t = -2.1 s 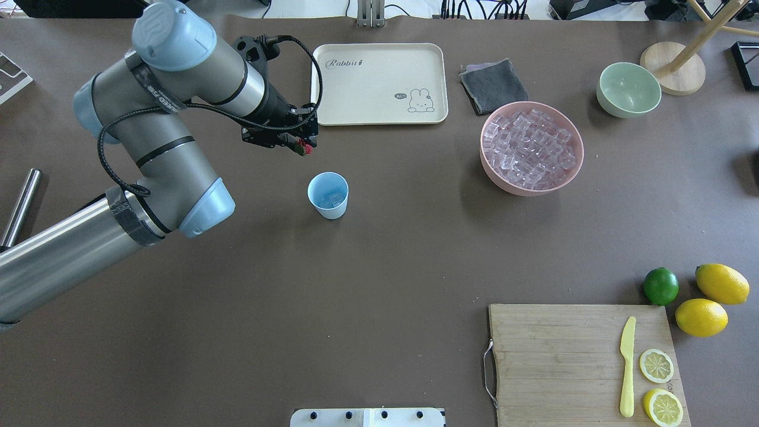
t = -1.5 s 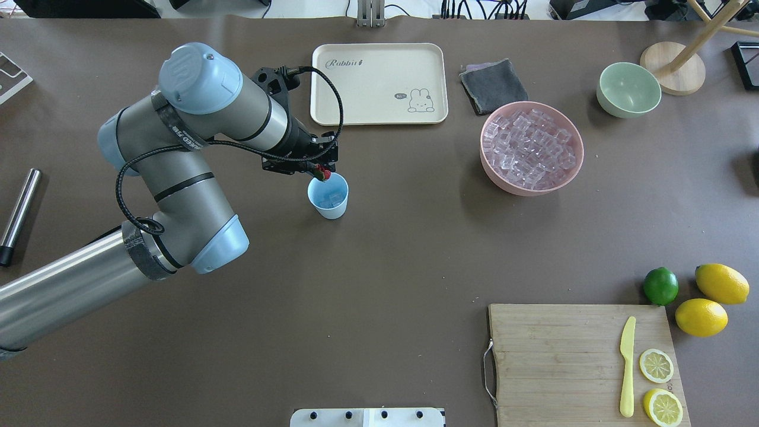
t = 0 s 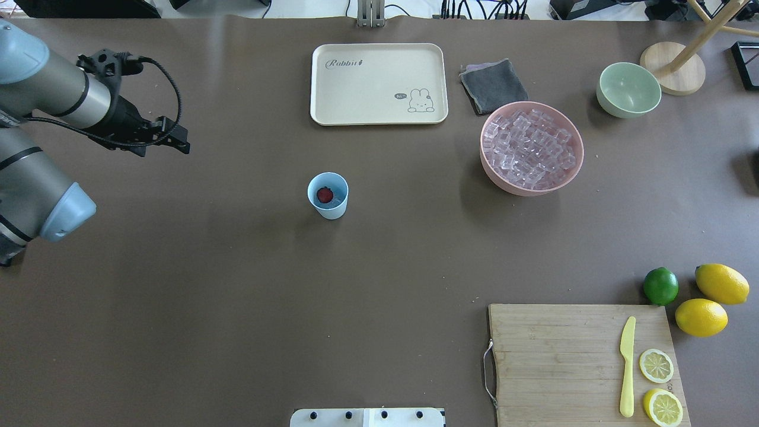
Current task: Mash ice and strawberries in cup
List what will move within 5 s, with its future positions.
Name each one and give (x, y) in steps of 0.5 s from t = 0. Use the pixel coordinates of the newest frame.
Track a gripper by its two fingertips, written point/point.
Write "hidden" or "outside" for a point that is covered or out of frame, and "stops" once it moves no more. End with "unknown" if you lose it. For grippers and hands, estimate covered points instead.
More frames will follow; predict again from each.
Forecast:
steel muddler with black tip: (20, 217) (20, 217) (20, 217) (20, 217) (20, 217) (20, 217) (32, 207) (54, 187) (120, 121) (198, 37) (274, 55)
robot's left gripper: (148, 153)/(189, 151) (60, 153)/(102, 154) outside/(44, 161) outside/(38, 171) outside/(37, 177) (17, 188)/(47, 188) (30, 194)/(44, 194) (42, 182)/(53, 184) (129, 93)/(140, 94) (200, 8)/(211, 9) (275, 18)/(285, 20)

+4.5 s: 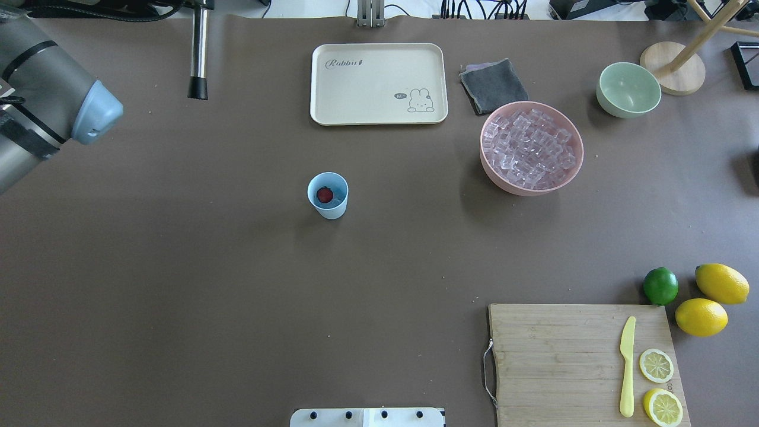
steel muddler with black tip: (200, 34) (274, 55) (290, 81) (303, 111) (316, 141) (319, 143) (318, 142) (320, 153) (317, 132) (262, 113) (162, 118)
robot's left gripper: (203, 8)/(214, 8) (276, 19)/(287, 21) (287, 51)/(296, 58) (310, 83)/(318, 91) (313, 113)/(321, 123) (318, 132)/(326, 141) (311, 108)/(319, 118) (316, 133)/(324, 143) (314, 111)/(322, 119) (266, 52)/(272, 52) (176, 70)/(185, 66)

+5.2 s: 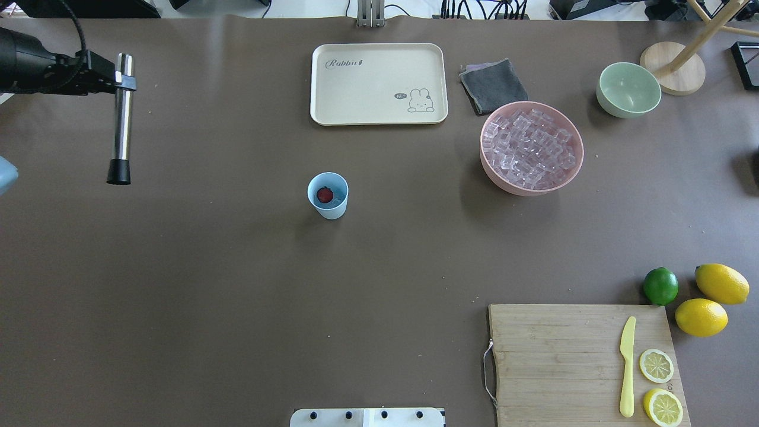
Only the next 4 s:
steel muddler with black tip: (122, 120) (39, 177) (4, 209) (2, 212) (8, 216) stops
robot's left gripper: (128, 89)/(137, 86) (49, 151)/(58, 151) (12, 181)/(22, 182) (3, 186)/(16, 187) outside/(23, 182) outside outside outside outside

